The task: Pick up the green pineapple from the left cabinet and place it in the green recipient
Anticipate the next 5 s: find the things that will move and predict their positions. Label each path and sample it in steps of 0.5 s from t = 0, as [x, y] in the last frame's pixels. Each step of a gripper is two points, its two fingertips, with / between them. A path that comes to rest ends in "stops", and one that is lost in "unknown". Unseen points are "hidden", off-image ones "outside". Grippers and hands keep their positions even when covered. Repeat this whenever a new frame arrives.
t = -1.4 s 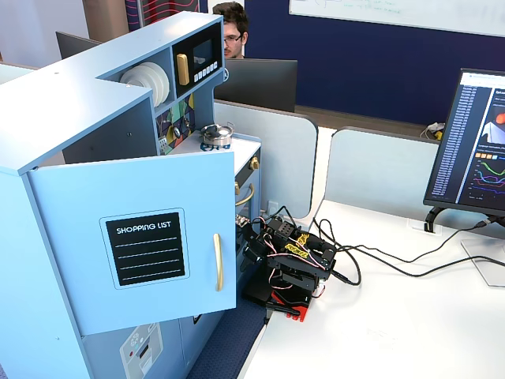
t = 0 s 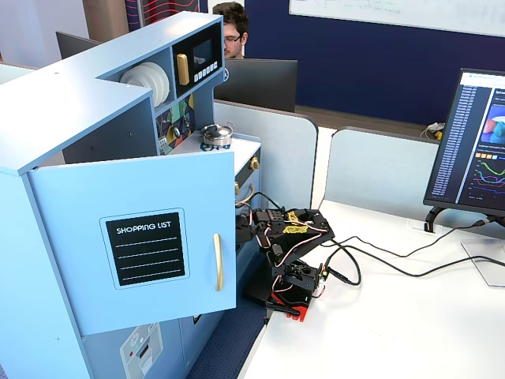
black robot gripper: [194, 242]/[199, 230] [181, 251]/[187, 234] [166, 251]/[172, 233] [155, 247]/[161, 233] [153, 244]/[157, 234] [152, 239]/[156, 229] [186, 224]/[190, 215] [193, 195]/[197, 186] [178, 182]/[183, 172] [160, 176]/[167, 164] [142, 169]/[150, 156]

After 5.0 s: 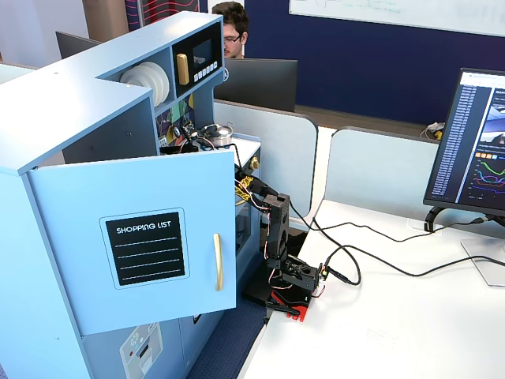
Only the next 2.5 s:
black robot gripper: [142, 169]/[150, 156] [171, 187]/[178, 176] [200, 205]/[205, 197] [207, 227]/[210, 219] [213, 248]/[216, 242] [219, 265]/[220, 261]

